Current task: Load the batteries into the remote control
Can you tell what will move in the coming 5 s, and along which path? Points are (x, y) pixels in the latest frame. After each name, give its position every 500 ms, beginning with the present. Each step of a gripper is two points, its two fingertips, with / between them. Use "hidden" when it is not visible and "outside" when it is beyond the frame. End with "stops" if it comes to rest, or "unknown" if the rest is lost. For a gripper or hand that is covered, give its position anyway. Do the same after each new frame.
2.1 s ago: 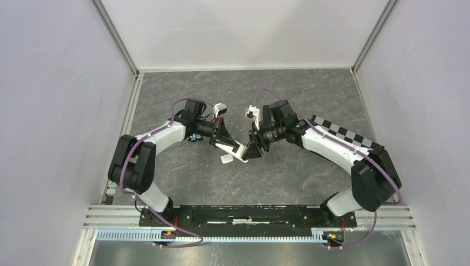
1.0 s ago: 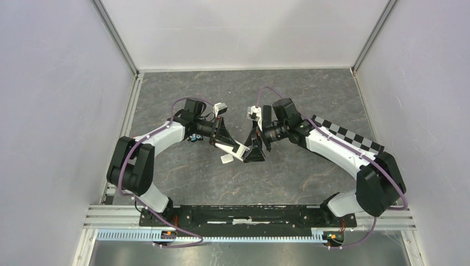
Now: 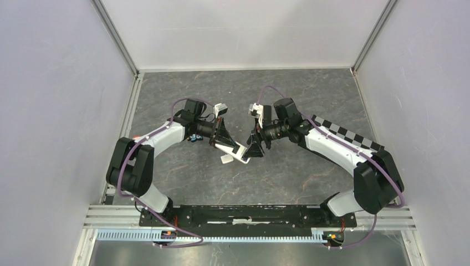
white and red remote control: (232, 151) (232, 151) (233, 151) (233, 149) (218, 137) (193, 133) (189, 135) (185, 137) (187, 138) (201, 145) (217, 154)
robot's left gripper: (236, 148)/(237, 147) (236, 148)/(237, 147) (237, 148)/(237, 147) (235, 147)/(236, 146) (218, 132)/(220, 131) (195, 130)/(197, 129) (188, 134)/(190, 133) (187, 136)/(190, 135) (189, 137)/(191, 136) (202, 140)/(204, 140) (221, 155)/(223, 154)
robot's right gripper: (244, 156)/(246, 144) (244, 159)/(245, 149) (244, 156)/(245, 152) (247, 146)/(251, 136) (247, 134)/(260, 125) (225, 164)/(239, 151) (224, 163)/(240, 153) (225, 159)/(237, 153) (227, 159)/(236, 155) (240, 163)/(247, 157) (242, 163)/(246, 155)

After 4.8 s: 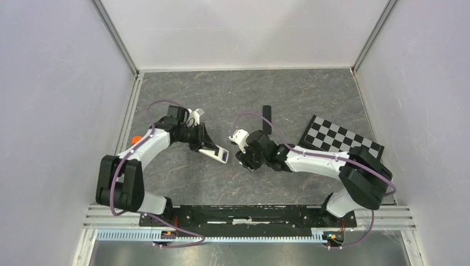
white and red remote control: (214, 151) (222, 157) (223, 158) (223, 159) (223, 158) (223, 159) (223, 160) (222, 162) (222, 166) stops
robot's left gripper: (216, 150)/(218, 149) (225, 155)/(227, 155) (226, 156)/(227, 155) (226, 156)/(227, 155) (226, 155)/(227, 154) (225, 155)/(227, 155) (225, 156)/(227, 156) (225, 159)/(227, 159) (224, 163)/(226, 163) stops
robot's right gripper: (244, 164)/(250, 156) (240, 166)/(243, 157) (237, 167)/(240, 158) (236, 168)/(239, 158) (235, 168)/(239, 159) (235, 167)/(238, 159) (236, 168)/(239, 161) (237, 169)/(241, 161) (233, 167)/(237, 159) stops

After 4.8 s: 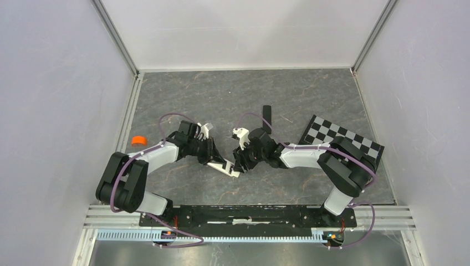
white and red remote control: (224, 168) (225, 168) (225, 168) (225, 168) (224, 169) (223, 169) (223, 168) (225, 156) (228, 144) (233, 129) (236, 124)
small white battery cover: (236, 173) (236, 171) (236, 171) (236, 172) (235, 173) (233, 172) (233, 171) (236, 158) (239, 145) (245, 130) (248, 126)
robot's left gripper: (223, 163)/(225, 163) (223, 164)/(225, 163) (223, 164)/(225, 163) (223, 163)/(225, 163) (224, 165)/(226, 164) (225, 166)/(226, 165) (226, 165)/(228, 165) (230, 153)/(231, 153) (230, 144)/(231, 143) (236, 127)/(237, 126) (239, 122)/(238, 121)
robot's right gripper: (234, 169)/(240, 163) (233, 161)/(244, 155) (243, 167)/(254, 166) (237, 170)/(243, 172) (236, 172)/(240, 174) (234, 174)/(238, 176) (234, 173)/(238, 175) (238, 161)/(241, 161) (239, 149)/(241, 150) (245, 126)/(255, 126) (246, 122)/(250, 121)

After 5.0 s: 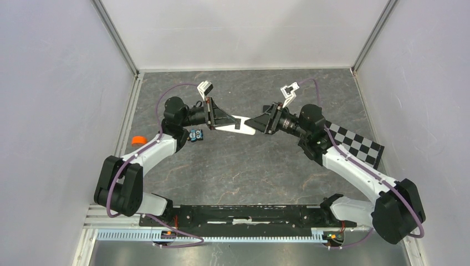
white and red remote control: (236, 124) (236, 124) (236, 121) (237, 123) (239, 117) (235, 119) (232, 119) (231, 115) (235, 114) (233, 111) (232, 110)
small white battery cover: (248, 126) (248, 126) (249, 123) (250, 126) (251, 120) (247, 121) (245, 120) (244, 117) (248, 116) (247, 111) (246, 110)
robot's left gripper: (239, 122)/(238, 121) (239, 121)/(238, 120) (240, 120)/(240, 119) (240, 118)/(240, 119) (214, 103)/(223, 100) (221, 116)/(225, 116) (225, 120)/(225, 121) (225, 117)/(225, 118) (230, 116)/(229, 115) (226, 113)/(226, 112) (225, 111)/(225, 110)
robot's right gripper: (246, 122)/(250, 120) (248, 123)/(249, 122) (243, 119)/(244, 119) (241, 122)/(241, 121) (243, 112)/(244, 110) (238, 118)/(239, 117) (235, 118)/(235, 117) (233, 114)/(233, 113) (233, 113)/(235, 111) (242, 112)/(245, 112) (246, 108)/(247, 108)

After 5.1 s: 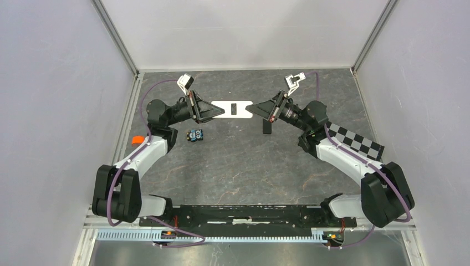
white and red remote control: (232, 109) (229, 107) (230, 108) (232, 109) (232, 109) (236, 110) (250, 107) hidden (245, 128) stops
robot's left gripper: (225, 111)/(225, 110) (224, 110)/(224, 109) (223, 108)/(223, 108) (226, 111)/(226, 110) (225, 109)/(225, 109) (219, 106)/(224, 105) (179, 120)/(196, 112) (176, 123)/(194, 116) stops
robot's right gripper: (246, 107)/(247, 108) (243, 105)/(243, 105) (241, 104)/(242, 104) (234, 112)/(234, 111) (239, 112)/(239, 111) (238, 112)/(239, 111) (252, 110)/(255, 108) (250, 122)/(251, 120) (244, 137)/(246, 130) (236, 145)/(242, 128) (249, 145)/(261, 131)

